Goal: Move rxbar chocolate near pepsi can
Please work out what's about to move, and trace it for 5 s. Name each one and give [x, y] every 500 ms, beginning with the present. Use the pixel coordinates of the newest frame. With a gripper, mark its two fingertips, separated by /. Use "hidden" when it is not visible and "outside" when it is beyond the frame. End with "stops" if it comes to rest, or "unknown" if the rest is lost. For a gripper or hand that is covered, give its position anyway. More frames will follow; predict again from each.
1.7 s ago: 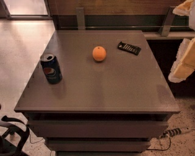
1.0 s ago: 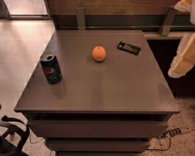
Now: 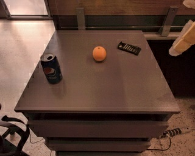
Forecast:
robot gripper with yellow fingers: [171, 54]/[184, 3] [165, 51]/[179, 10] [156, 51]/[171, 18] [150, 51]/[164, 23] [147, 50]/[161, 24] [144, 50]/[157, 25] [140, 51]/[152, 28] [136, 52]/[147, 33] [132, 54]/[143, 35] [129, 55]/[140, 37] [127, 55]/[138, 38]

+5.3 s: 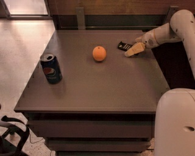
black rxbar chocolate bar: [129, 48] [129, 48] [129, 48] [130, 47] [131, 45] [134, 42] [138, 36] [138, 36] [134, 40] [127, 45] [120, 51]
robot gripper with yellow fingers: [126, 55]/[136, 40] [125, 54]/[133, 41] [125, 51]/[130, 42] [127, 48]/[129, 43] [128, 46]/[130, 42] [130, 43]/[132, 38] [134, 37]/[136, 32] [134, 38]/[136, 32] [130, 42]/[132, 35] [124, 48]/[125, 39] [117, 53]/[119, 44]

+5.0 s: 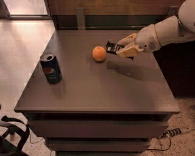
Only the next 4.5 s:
black rxbar chocolate bar: [120, 51] [120, 51] [118, 51] [109, 57] [100, 63] [90, 66] [84, 69] [84, 70] [83, 74] [82, 80]
robot gripper with yellow fingers: [117, 53]/[119, 44] [117, 54]/[118, 44] [115, 54]/[116, 45] [106, 61]/[108, 50] [96, 66]/[97, 56] [87, 70]/[88, 59] [81, 73]/[82, 62] [81, 74]/[81, 63] [80, 78]/[80, 66] [82, 86]/[82, 60]

